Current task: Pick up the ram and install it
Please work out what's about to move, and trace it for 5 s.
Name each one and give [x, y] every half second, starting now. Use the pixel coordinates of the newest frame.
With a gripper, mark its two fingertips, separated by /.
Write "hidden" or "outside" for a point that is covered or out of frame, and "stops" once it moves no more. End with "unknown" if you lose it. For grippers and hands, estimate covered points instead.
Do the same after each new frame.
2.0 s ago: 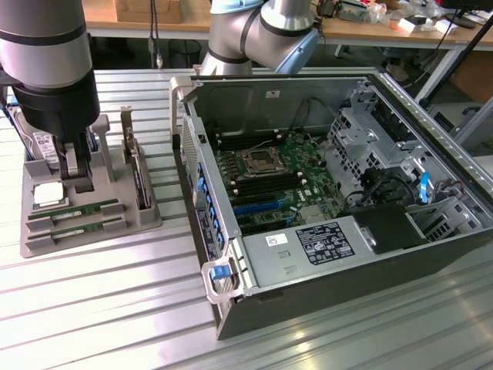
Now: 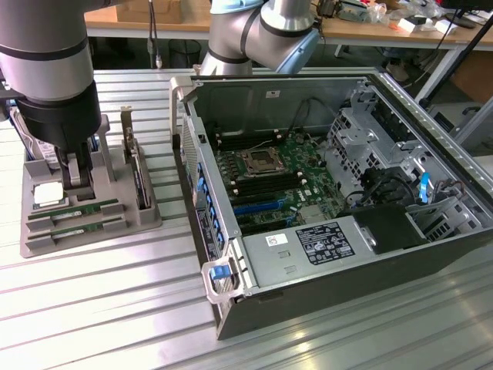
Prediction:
gripper: [85, 185]/[86, 196] [85, 187]/[87, 197] [85, 188]/[87, 199] [86, 189]/[87, 200] [86, 190]/[87, 201] [86, 192]/[88, 203] [86, 193]/[88, 204] [87, 195]/[88, 206] [87, 196]/[89, 208] stops

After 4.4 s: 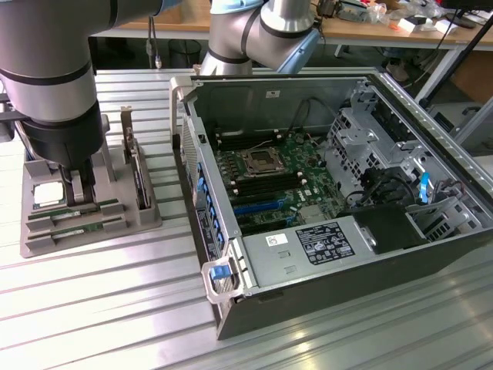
gripper: [87, 198]/[89, 209] [87, 199]/[89, 210] [88, 200]/[89, 211] [88, 201]/[89, 212] [88, 203]/[90, 214] [88, 204]/[90, 216] [89, 205]/[90, 217] [89, 207]/[90, 218] [89, 208]/[91, 220] stops

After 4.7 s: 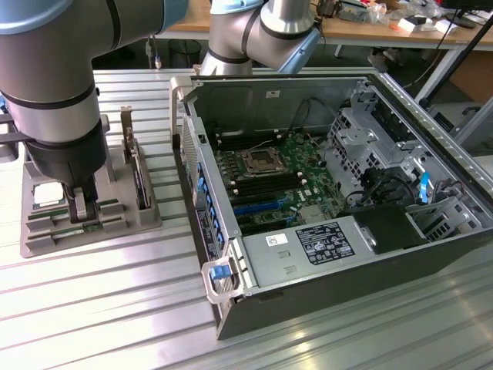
gripper: [89, 210]/[91, 222] [90, 212]/[91, 223] [90, 213]/[92, 224] [90, 214]/[92, 225] [90, 215]/[92, 226] [91, 216]/[93, 228] [91, 218]/[93, 229] [91, 219]/[93, 230] stops

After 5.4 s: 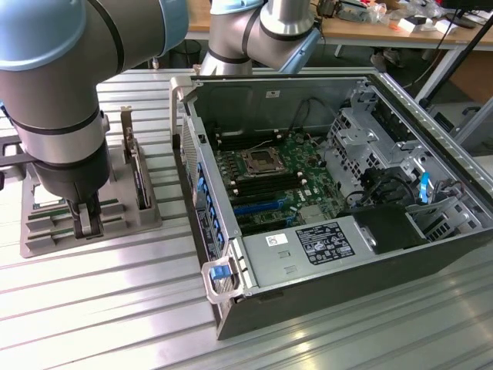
gripper: [93, 222]/[94, 233] [93, 223]/[95, 235] [94, 224]/[95, 235] [94, 225]/[96, 236] [92, 220]/[94, 231] [84, 216]/[86, 227] [75, 218]/[76, 228] [76, 220]/[77, 231] [76, 220]/[77, 231] [76, 225]/[76, 226] [76, 225]/[76, 226]

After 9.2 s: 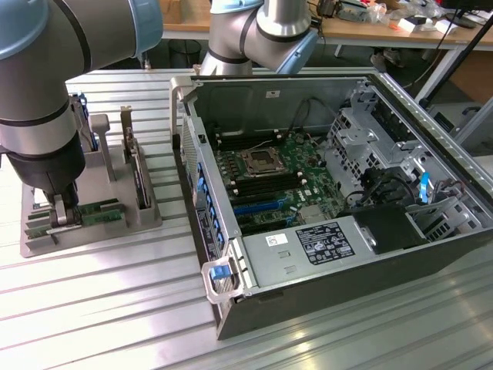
green RAM stick: [74, 224] [74, 223] [73, 222] [73, 221] [72, 220] [72, 219] [71, 218] [70, 217] [70, 215] stops
gripper: [74, 219]/[74, 221] [73, 218]/[73, 220] [73, 217]/[73, 218] [72, 216]/[72, 217] [71, 215]/[72, 216] [71, 214]/[71, 215] [70, 213]/[71, 214] [70, 212]/[70, 213] [69, 210]/[69, 211] stops

